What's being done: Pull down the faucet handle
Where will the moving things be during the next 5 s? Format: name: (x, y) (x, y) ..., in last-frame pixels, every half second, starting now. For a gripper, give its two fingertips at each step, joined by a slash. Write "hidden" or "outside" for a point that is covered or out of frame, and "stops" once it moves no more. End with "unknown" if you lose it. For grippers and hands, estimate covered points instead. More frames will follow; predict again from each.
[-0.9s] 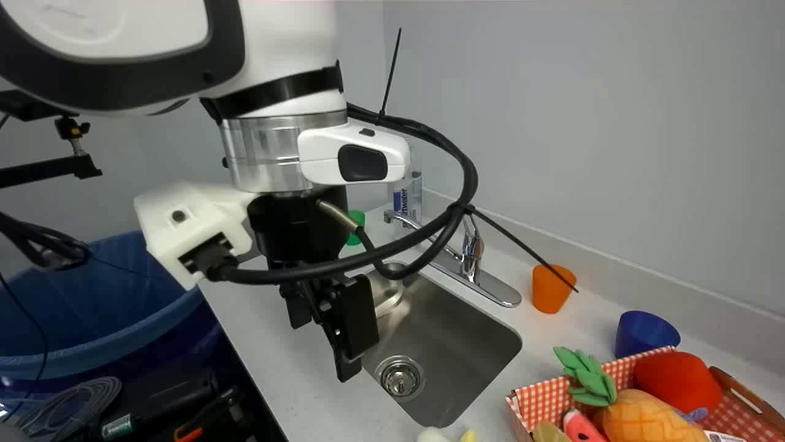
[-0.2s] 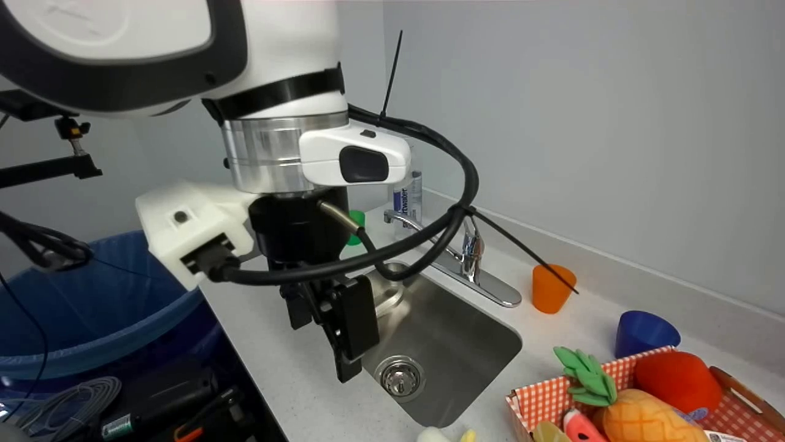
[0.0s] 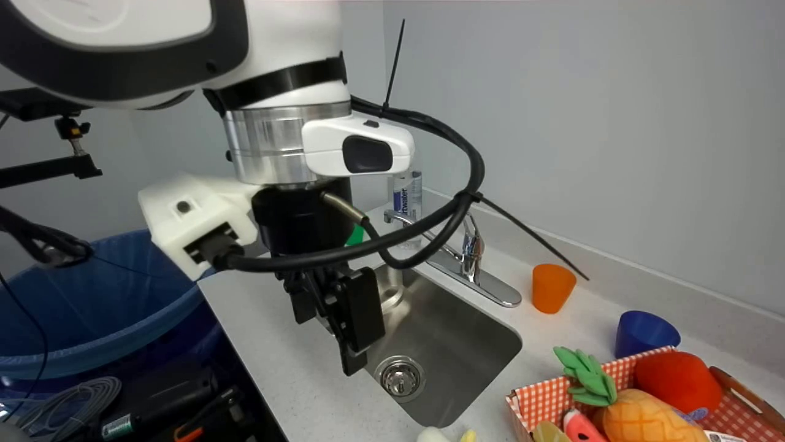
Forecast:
gripper: (355, 368)/(309, 322) (422, 294)/(365, 264) (499, 213)/(430, 200) (524, 196)/(456, 188) (525, 195)/(457, 187) (516, 197)/(453, 191) (516, 198)/(463, 192) (521, 207)/(473, 200) (521, 206)/(477, 201) (517, 216)/(485, 212) (498, 215)/(491, 214)

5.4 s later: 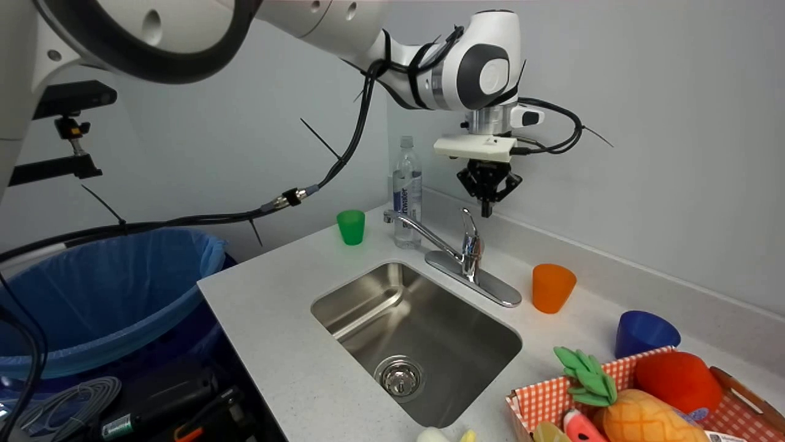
gripper: (488, 217)/(488, 217) (480, 220)/(479, 220) (473, 222)/(473, 221) (463, 231)/(463, 231) (450, 249)/(450, 249) (446, 253)/(446, 253) (461, 219)/(461, 219) (456, 242)/(456, 242) stops

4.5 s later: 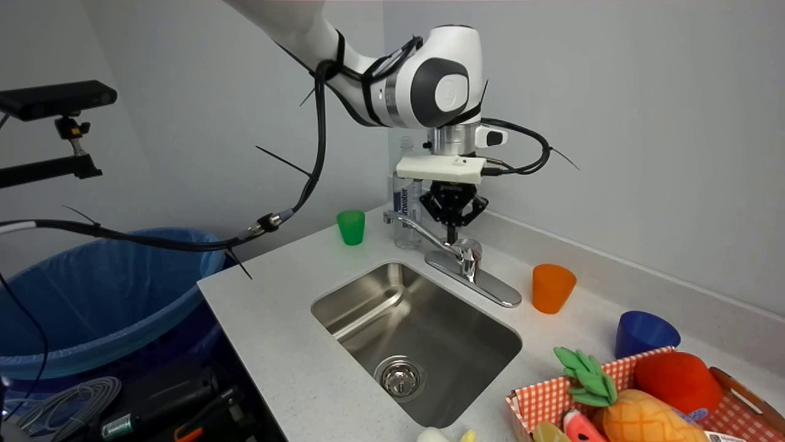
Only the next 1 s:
gripper: (454, 242)/(454, 242) (454, 243)/(453, 243) (463, 226)/(463, 226)

